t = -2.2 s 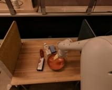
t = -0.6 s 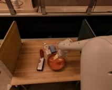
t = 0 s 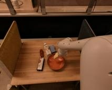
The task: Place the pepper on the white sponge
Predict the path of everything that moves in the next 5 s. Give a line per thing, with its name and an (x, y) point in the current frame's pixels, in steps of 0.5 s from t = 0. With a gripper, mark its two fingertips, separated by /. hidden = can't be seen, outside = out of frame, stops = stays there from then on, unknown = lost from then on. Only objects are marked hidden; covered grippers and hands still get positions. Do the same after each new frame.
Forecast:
robot's right gripper: (55, 59)/(65, 57) (48, 53)/(59, 49) (47, 52)/(57, 48) (45, 49)/(56, 46) (42, 48)/(53, 44) (34, 49)/(44, 44) (34, 49)/(45, 44) (32, 53)/(42, 48) (30, 56)/(40, 52) (31, 56)/(41, 51) (34, 55)/(43, 51)

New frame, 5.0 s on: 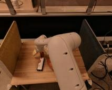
dark red pepper: (42, 53) (41, 53) (39, 54) (39, 51) (42, 45) (48, 43) (51, 44) (51, 45) hidden hidden hidden
robot's right gripper: (34, 55)/(43, 51) (36, 55)/(43, 52) (38, 55)/(39, 54) (37, 50)/(37, 50) (40, 44)/(41, 44) (48, 42)/(49, 41) (50, 43)/(51, 43) (50, 44)/(51, 43) (53, 45)/(53, 45) (52, 47)/(52, 47) (50, 47)/(55, 46)

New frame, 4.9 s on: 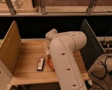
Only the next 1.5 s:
robot's right gripper: (50, 47)/(54, 46) (49, 46)/(57, 45) (48, 46)/(56, 46) (49, 40)/(57, 40)

